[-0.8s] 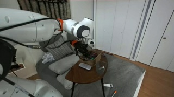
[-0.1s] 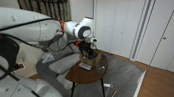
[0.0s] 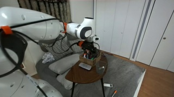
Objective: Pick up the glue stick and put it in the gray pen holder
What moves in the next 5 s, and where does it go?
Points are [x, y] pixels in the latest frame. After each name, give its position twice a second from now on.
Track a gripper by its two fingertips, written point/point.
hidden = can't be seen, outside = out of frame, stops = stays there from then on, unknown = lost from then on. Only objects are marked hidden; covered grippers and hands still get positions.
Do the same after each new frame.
white glue stick with red cap: [85, 56] [85, 56] [85, 56] [85, 56] [85, 56] [85, 56] [85, 56] [92, 54] [101, 57] [104, 59] [103, 63]
gripper: [93, 56]/[86, 53] [93, 55]/[86, 54] [93, 55]/[86, 54] [89, 56]/[83, 56] [87, 56]/[84, 56] [87, 56]/[83, 56] [86, 55]/[84, 55] [94, 51]/[91, 51] [105, 52]/[102, 51] [108, 56]/[106, 55] [105, 56]/[103, 55]

